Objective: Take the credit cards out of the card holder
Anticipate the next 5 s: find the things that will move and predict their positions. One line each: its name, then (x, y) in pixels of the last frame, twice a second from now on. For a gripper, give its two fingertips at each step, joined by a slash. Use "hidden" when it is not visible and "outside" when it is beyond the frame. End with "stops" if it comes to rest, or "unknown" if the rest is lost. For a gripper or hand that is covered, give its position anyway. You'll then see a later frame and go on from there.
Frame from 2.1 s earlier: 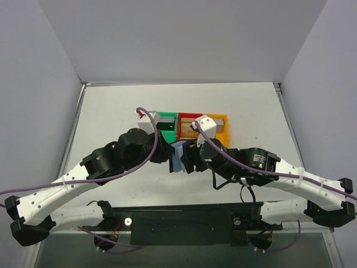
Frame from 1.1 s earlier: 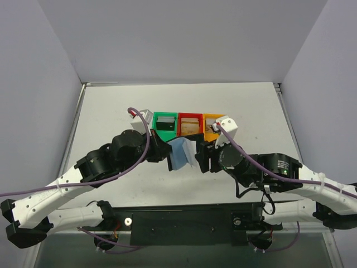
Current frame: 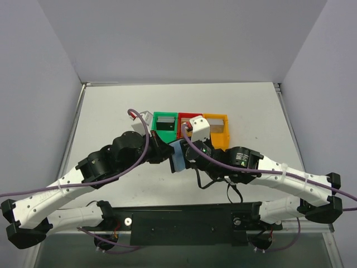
robot's right gripper: (187, 153)/(196, 150) (189, 155)/(202, 150) (177, 160)/(190, 153) (182, 154)/(192, 150) (204, 149)/(214, 146) (182, 158)/(194, 152) (178, 157)/(190, 153) (182, 156)/(192, 153) (181, 156)/(193, 152) (185, 153)/(197, 149) (183, 155)/(195, 150)

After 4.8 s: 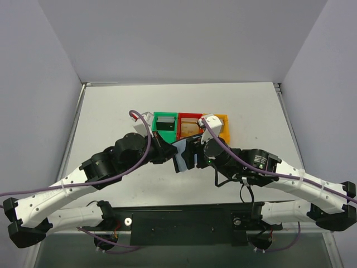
black card holder with blue sleeves: (189, 153) (188, 154) (187, 156) (188, 161) (188, 173) (191, 178) (194, 180) (194, 181) (193, 182) (193, 178) (190, 173)
robot's left gripper: (178, 149)/(178, 149) (179, 149)/(180, 149) (178, 151)/(178, 151) (174, 155)/(175, 155) (177, 170)/(177, 171) (182, 173)/(182, 173) (180, 171)/(181, 172) (180, 171)/(180, 171) (180, 173)/(180, 174) (180, 170)/(181, 170) (181, 166)/(181, 166)
robot's right gripper: (184, 154)/(197, 149) (182, 155)/(195, 150) (192, 151)/(204, 148) (203, 147)/(215, 143) (201, 154)/(210, 149) (194, 168)/(199, 162) (194, 169)/(196, 166) (195, 168)/(195, 168) (192, 172)/(196, 167) (193, 175)/(195, 170) (206, 159)/(214, 155)

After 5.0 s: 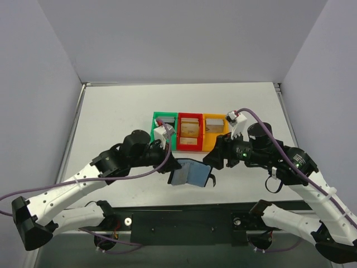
black card holder with blue sleeves: (190, 173) (191, 184) (195, 180) (195, 177) (192, 176) (191, 176) (191, 176) (190, 175) stops
robot's left gripper: (181, 165)/(181, 165) (184, 176)/(184, 177) (187, 172)/(187, 172) (186, 171)/(186, 171) (175, 169)/(185, 169) (170, 166)/(180, 166) (176, 182)/(184, 182) (174, 178)/(181, 178) (169, 171)/(179, 170) (172, 173)/(179, 172) (173, 173)/(178, 173)
robot's right gripper: (205, 159)/(213, 155) (211, 164)/(219, 162) (203, 167)/(206, 166) (196, 172)/(198, 172) (197, 176)/(199, 176) (197, 176)/(198, 176) (196, 178)/(198, 177) (193, 184)/(195, 184) (189, 175)/(196, 174) (182, 170)/(186, 170) (183, 171)/(187, 171)

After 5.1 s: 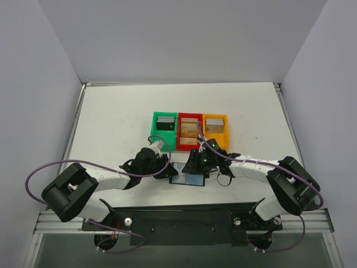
robot's right gripper: (183, 171)/(187, 171) (183, 172)/(187, 172) (184, 172)/(187, 173) (187, 173)/(187, 174) (188, 174)/(188, 174) (188, 174)/(189, 174) (189, 174)/(190, 174) (190, 174)/(190, 174) (190, 175)/(190, 175) (191, 176)/(191, 176) (192, 175)/(195, 175)

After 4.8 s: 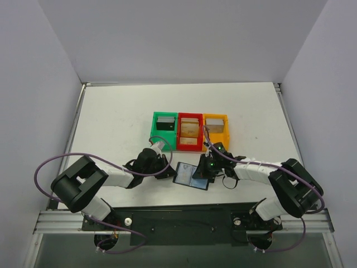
black card holder with blue sleeves: (192, 176) (191, 176) (191, 176) (193, 176) (193, 175) (193, 174) (193, 174) (194, 174) (192, 171) (191, 168) (191, 173)
robot's right gripper: (193, 176)/(193, 176) (191, 174)/(195, 174) (190, 174)/(195, 175) (189, 173)/(193, 174) (188, 174)/(192, 175) (187, 172)/(190, 173) (189, 173)/(191, 174) (189, 173)/(191, 174) (189, 169)/(190, 170) (186, 167)/(188, 167) (187, 174)/(188, 174)

